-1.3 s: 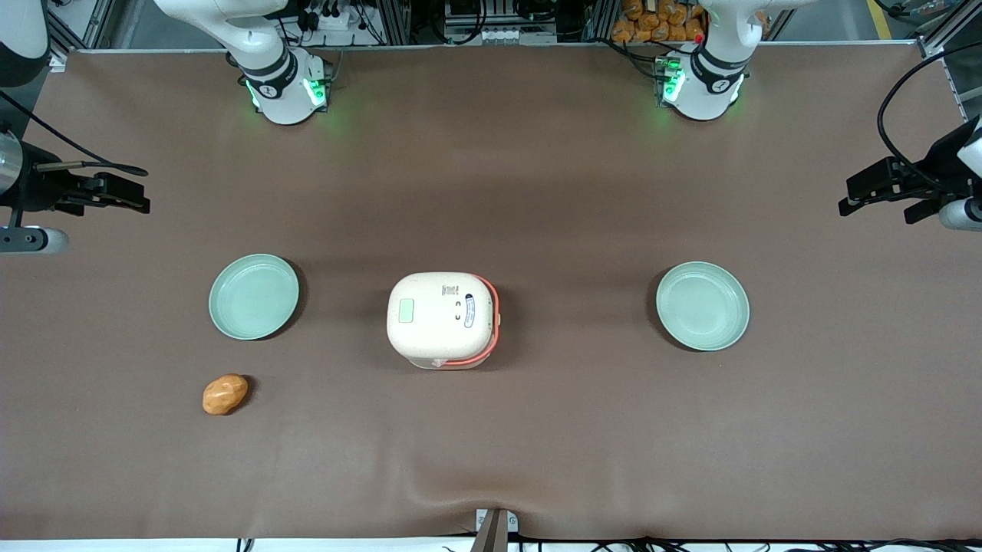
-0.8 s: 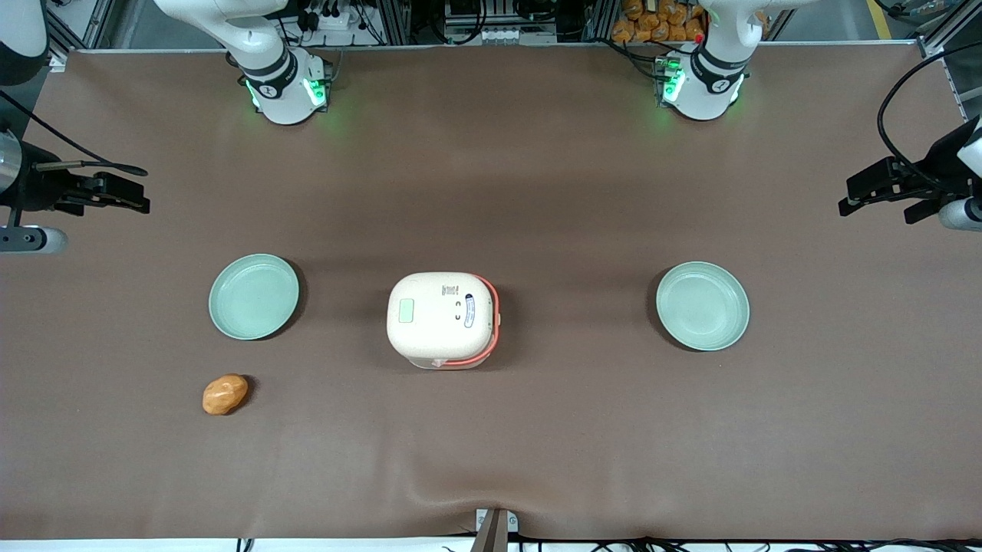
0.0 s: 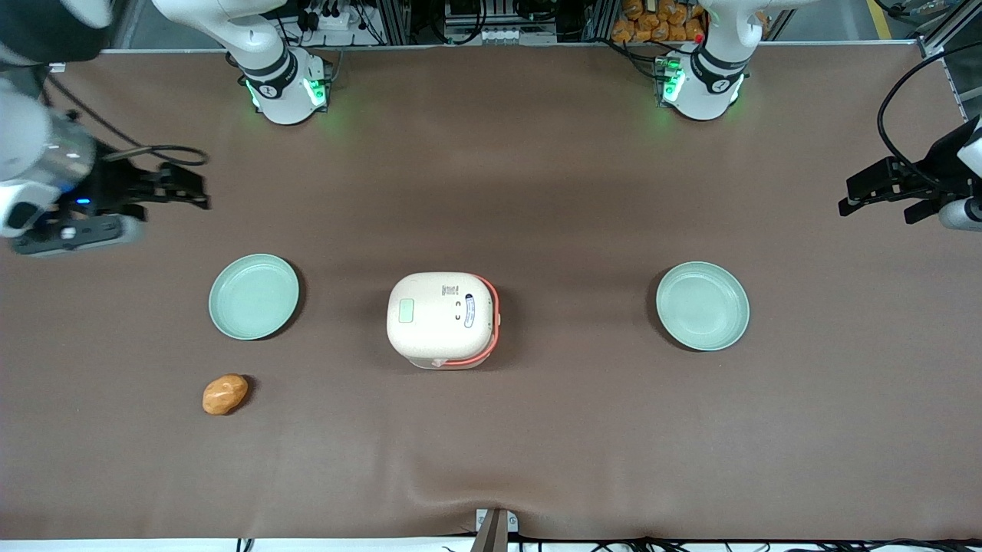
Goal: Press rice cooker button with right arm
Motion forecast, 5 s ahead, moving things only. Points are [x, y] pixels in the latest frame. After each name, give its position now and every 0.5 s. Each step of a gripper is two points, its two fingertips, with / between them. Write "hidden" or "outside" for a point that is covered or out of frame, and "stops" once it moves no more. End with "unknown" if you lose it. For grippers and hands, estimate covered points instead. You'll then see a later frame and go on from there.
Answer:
gripper: [151, 216]/[209, 204] [294, 245]/[328, 235] [363, 286]/[373, 282] [386, 299]/[395, 297] [399, 306]/[408, 303] [403, 306]/[411, 304] stops

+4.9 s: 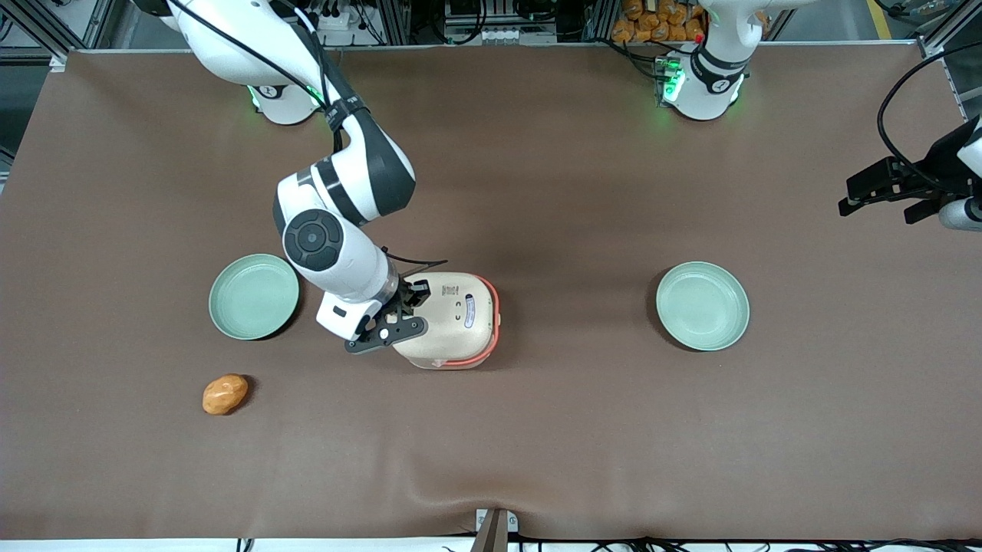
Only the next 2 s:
gripper: [406, 311]/[411, 310] [407, 308]/[413, 307] [386, 287]/[401, 281] [261, 247]/[316, 233] [88, 213]/[149, 207]

